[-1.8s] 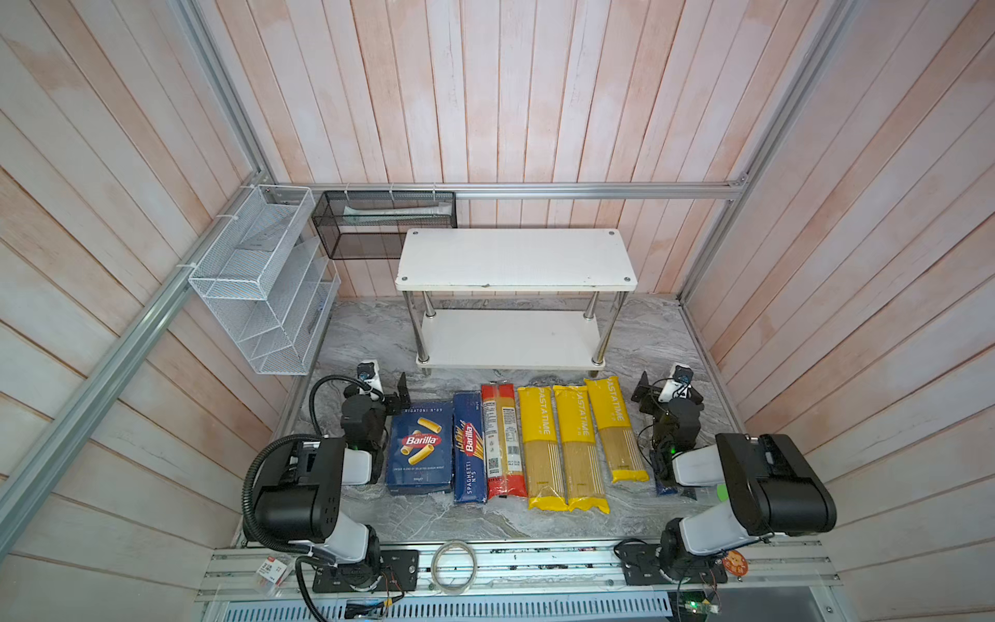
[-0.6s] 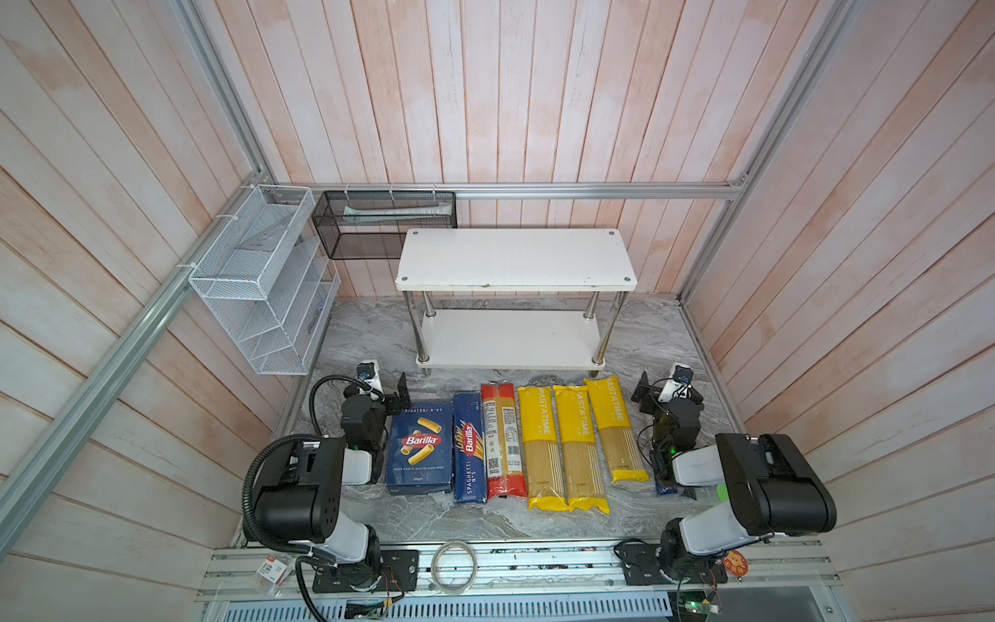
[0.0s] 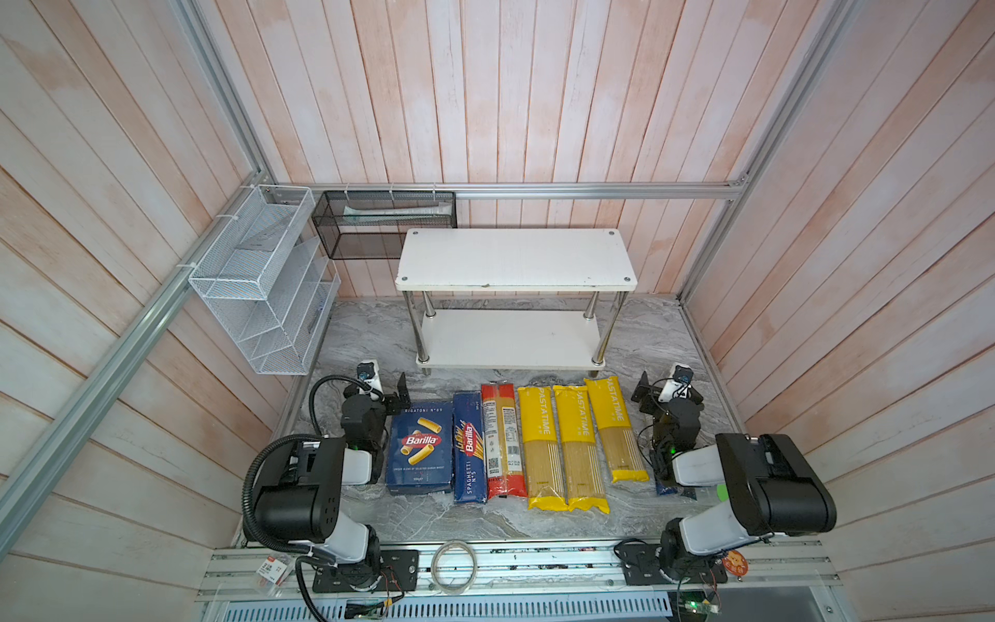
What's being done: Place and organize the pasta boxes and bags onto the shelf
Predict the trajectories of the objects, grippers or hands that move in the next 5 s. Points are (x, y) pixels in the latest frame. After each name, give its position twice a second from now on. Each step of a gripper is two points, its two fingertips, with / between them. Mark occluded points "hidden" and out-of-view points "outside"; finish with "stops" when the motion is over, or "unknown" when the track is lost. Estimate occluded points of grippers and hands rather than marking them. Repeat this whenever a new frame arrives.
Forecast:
robot's left gripper: (365, 377)/(403, 375) (360, 357)/(400, 355) (417, 364)/(452, 371) (421, 384)/(454, 391) stops
robot's right gripper: (645, 374)/(684, 383) (645, 337)/(685, 344) (609, 372)/(646, 375) (608, 404)/(644, 409) (600, 417)/(635, 422) (597, 424)/(633, 429) (598, 421)/(633, 425) (594, 422)/(630, 426) stops

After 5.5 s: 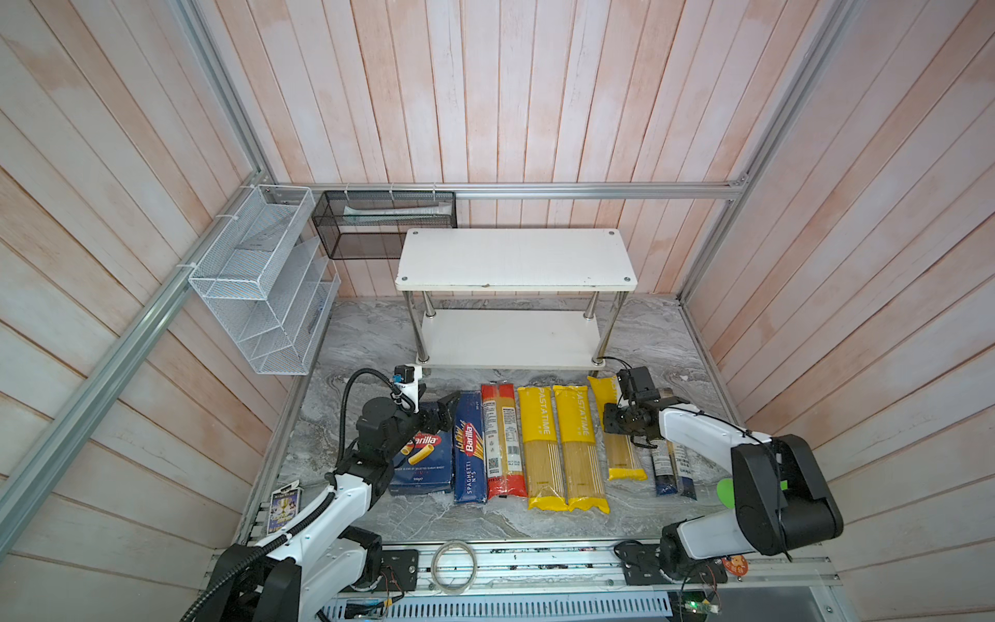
yellow spaghetti bag: (616, 426) (617, 426) (621, 422) (625, 414) (632, 400) (640, 371) (643, 340) (647, 310) (641, 281) (629, 256) (624, 244)
robot's right gripper: (605, 422)/(621, 423) (606, 421)/(621, 423) (611, 418)/(623, 419) (617, 404)/(628, 406) (622, 394)/(632, 396) (636, 363)/(647, 365) (648, 337)/(659, 338) (645, 304)/(656, 305) (630, 273)/(640, 273) (619, 253)/(629, 253) (614, 239)/(624, 239)

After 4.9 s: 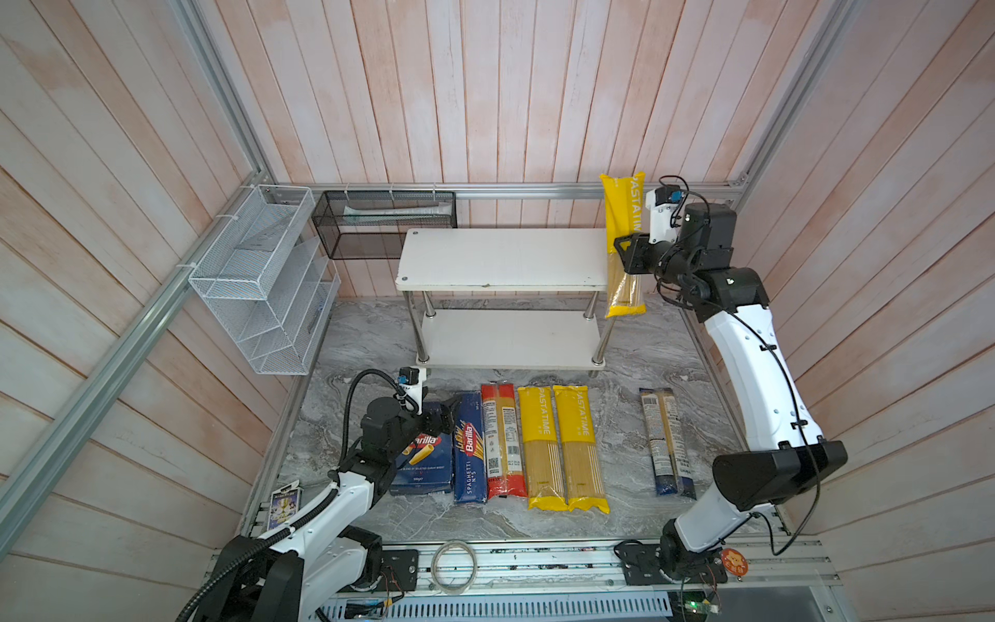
robot's right gripper: (615, 241)/(625, 241) (614, 237)/(623, 238) (610, 237)/(619, 238) (610, 236)/(619, 238) (611, 235)/(619, 237) (606, 237)/(623, 241) (610, 224)/(630, 228) (619, 244)/(642, 243) (622, 309)/(645, 308) (608, 312)/(629, 313) (601, 304)/(621, 304)

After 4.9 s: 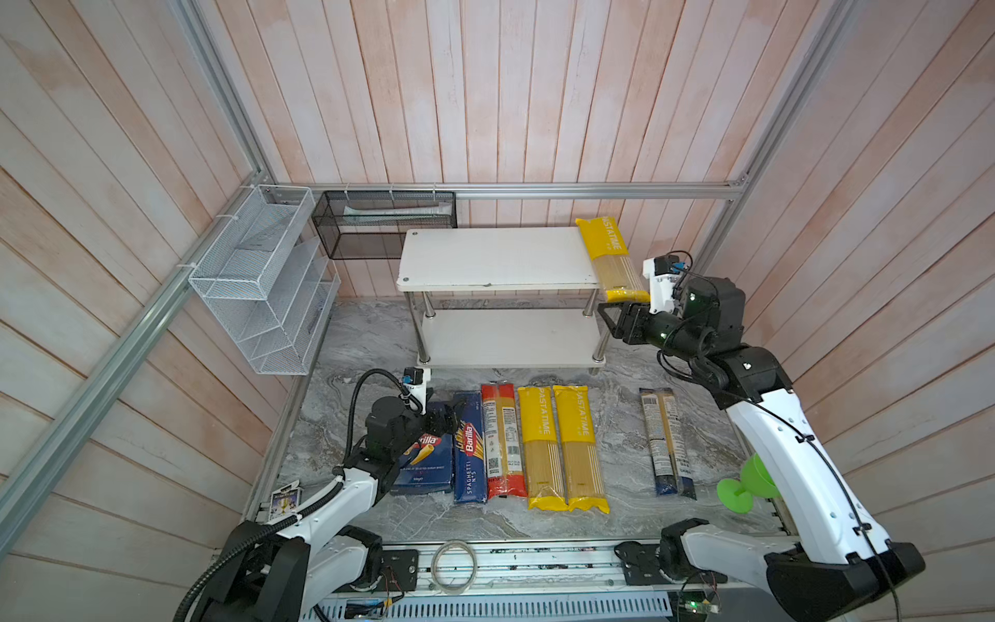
robot's right gripper: (599, 307)/(620, 308) (596, 300)/(615, 301) (601, 300)/(621, 300) (610, 331)/(631, 326) (608, 383)/(629, 383) (623, 396)/(648, 402) (636, 399)/(668, 410) (644, 399)/(678, 413) (650, 404)/(685, 419) (650, 412)/(685, 429) (646, 412)/(679, 430)

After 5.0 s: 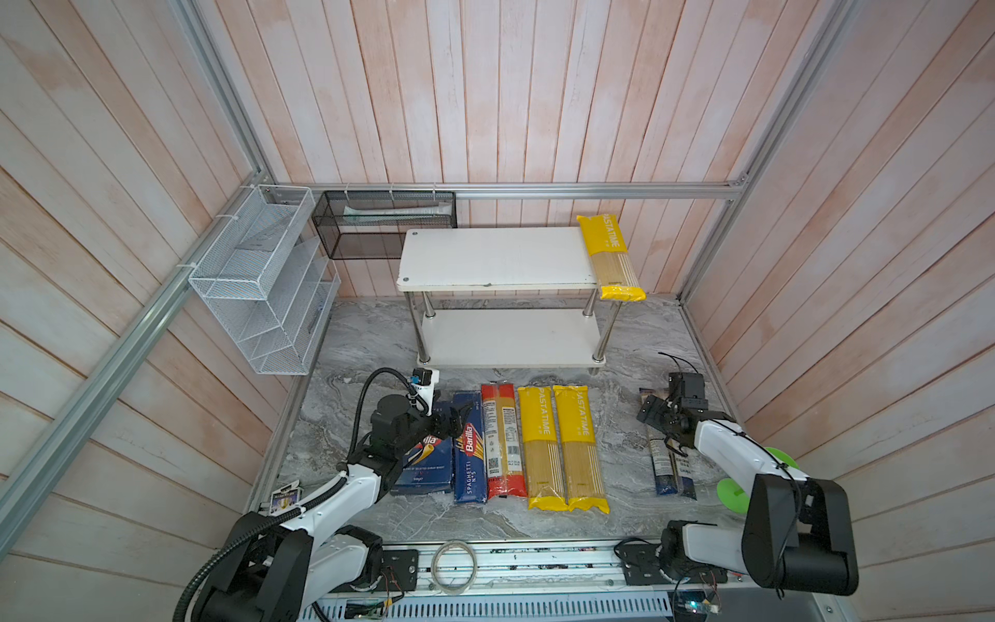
dark blue and clear spaghetti bag: (667, 442) (665, 441) (658, 440) (658, 440) (658, 440) (657, 440) (637, 445) stops
robot's right gripper: (646, 412)/(679, 430) (639, 412)/(671, 429) (632, 407)/(662, 425) (631, 407)/(664, 423) (632, 407)/(666, 422) (625, 412)/(657, 428) (604, 418)/(634, 433) (609, 410)/(644, 419) (602, 416)/(638, 419) (620, 403)/(654, 414) (624, 412)/(658, 425)

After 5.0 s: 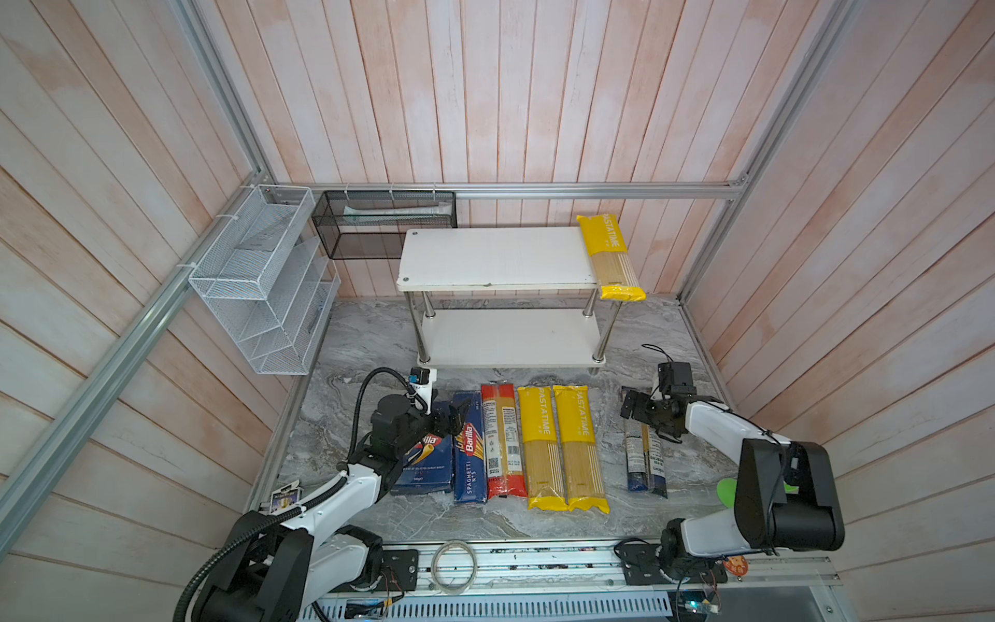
dark blue and clear spaghetti bag: (642, 440) (642, 440) (642, 440) (636, 442) (633, 442) (633, 435) (639, 418) (651, 387) (664, 351) (633, 336) (602, 320)
robot's right gripper: (624, 409)/(658, 422) (622, 420)/(658, 434) (624, 424)/(654, 433) (624, 426)/(643, 433) (625, 426)/(639, 432) (629, 418)/(640, 423) (635, 402)/(645, 407) (648, 371)/(657, 374) (659, 338)/(669, 341) (636, 309)/(646, 309) (594, 308)/(604, 307)

